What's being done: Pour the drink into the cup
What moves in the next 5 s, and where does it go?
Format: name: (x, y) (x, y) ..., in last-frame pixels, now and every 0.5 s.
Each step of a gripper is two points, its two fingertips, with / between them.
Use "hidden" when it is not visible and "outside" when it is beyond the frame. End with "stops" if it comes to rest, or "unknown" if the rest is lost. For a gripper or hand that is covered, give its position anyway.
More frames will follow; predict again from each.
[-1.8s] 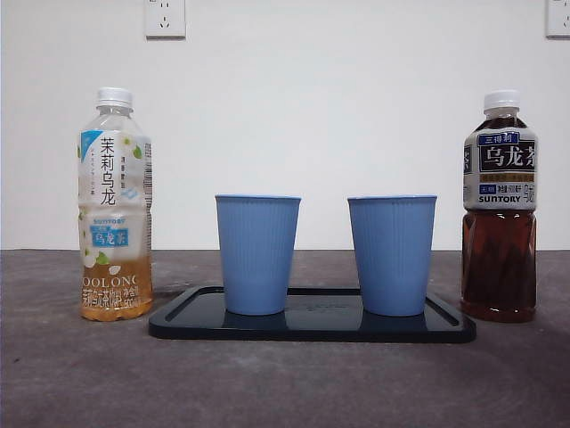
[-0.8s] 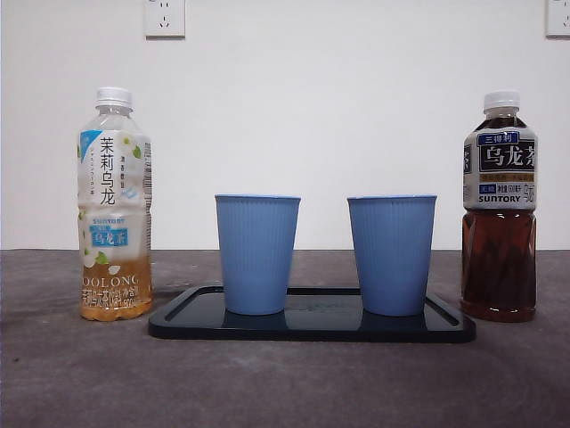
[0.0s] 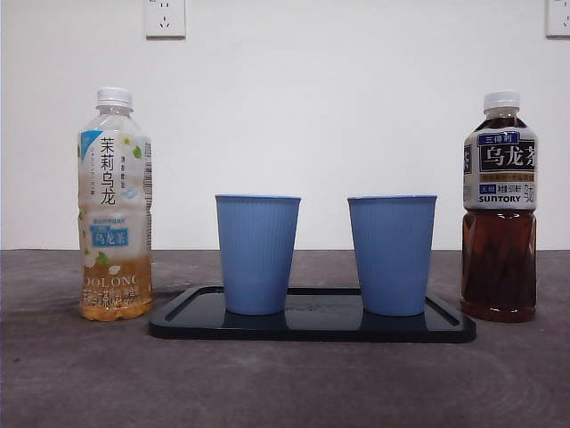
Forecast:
dark oolong tea bottle: (500, 207) (500, 207) (500, 207) (500, 207) (500, 207) (500, 207) (500, 207) (508, 190) (531, 156) (546, 139) (533, 140)
left gripper: outside outside (44, 3)/(41, 7) (28, 30)/(25, 35) (23, 38)/(20, 43) (29, 40)/(26, 44) (32, 42)/(28, 46) stops
right gripper: outside outside outside (509, 62)/(568, 94) (494, 142)/(567, 164) (465, 194)/(543, 210) (463, 204)/(515, 216) (470, 188)/(512, 195) (507, 169)/(539, 166) (547, 169)/(558, 154) (540, 176)/(542, 156)

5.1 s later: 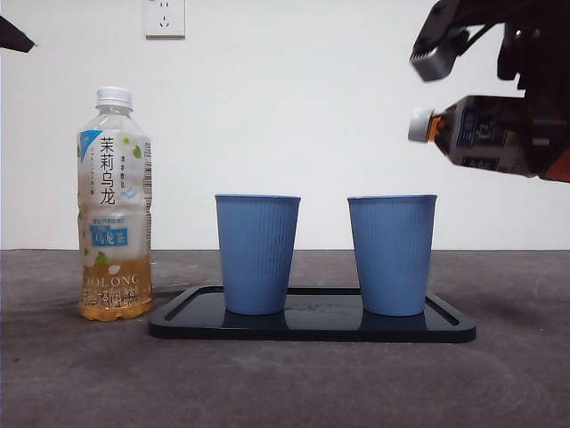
dark oolong tea bottle: (531, 140) (530, 134) (529, 131) (514, 138) (522, 113) (533, 139) (518, 185) (507, 202) (506, 207) stops
left gripper: (35, 44)/(31, 48) (35, 44)/(31, 48) (35, 44)/(31, 48) (35, 44)/(31, 48) (35, 44)/(31, 49) (35, 48)/(32, 52) (36, 50)/(32, 54) (36, 50)/(32, 54) (36, 50)/(32, 54) (36, 50)/(32, 54) (80, 18)/(28, 87)
right gripper: (537, 176)/(540, 156) (548, 163)/(544, 146) (551, 157)/(544, 141) (514, 167)/(520, 151) (494, 129)/(522, 123) (496, 143)/(534, 147) (483, 186)/(521, 192) (474, 204)/(512, 209) (465, 200)/(524, 206) (463, 184)/(541, 188) (486, 123)/(567, 136)

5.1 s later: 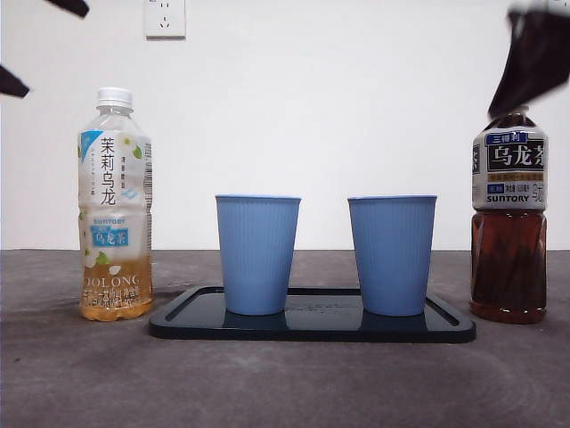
light jasmine tea bottle: (115, 206) (115, 206) (115, 206) (115, 206) (121, 203) (111, 177) (104, 146) (110, 151) (116, 153) (118, 140) (108, 105)
left gripper: (86, 13)/(28, 92) (88, 88)/(15, 139) (131, 196)/(53, 219) (149, 202)/(90, 216) (159, 202)/(115, 210) (147, 182)/(112, 181) (130, 164)/(108, 152) (119, 177)/(113, 163) (112, 185)/(117, 169) (121, 172)/(123, 155) (134, 125)/(115, 114)

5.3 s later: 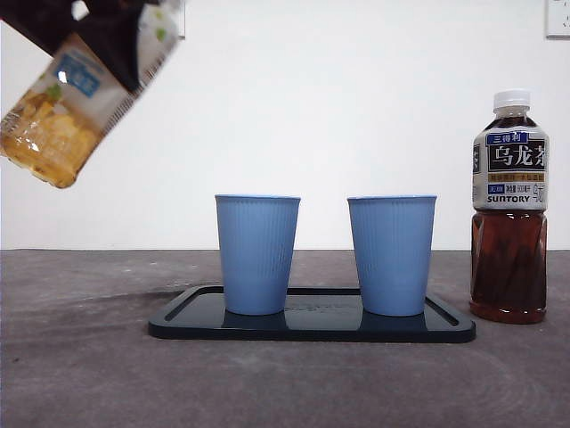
light jasmine tea bottle: (100, 81) (90, 160) (118, 206) (122, 206) (117, 207) stops
left gripper: (134, 91)/(100, 84) (126, 164)/(85, 164) (151, 208)/(112, 212) (154, 190)/(105, 197) (136, 112)/(57, 127) outside outside outside outside outside outside

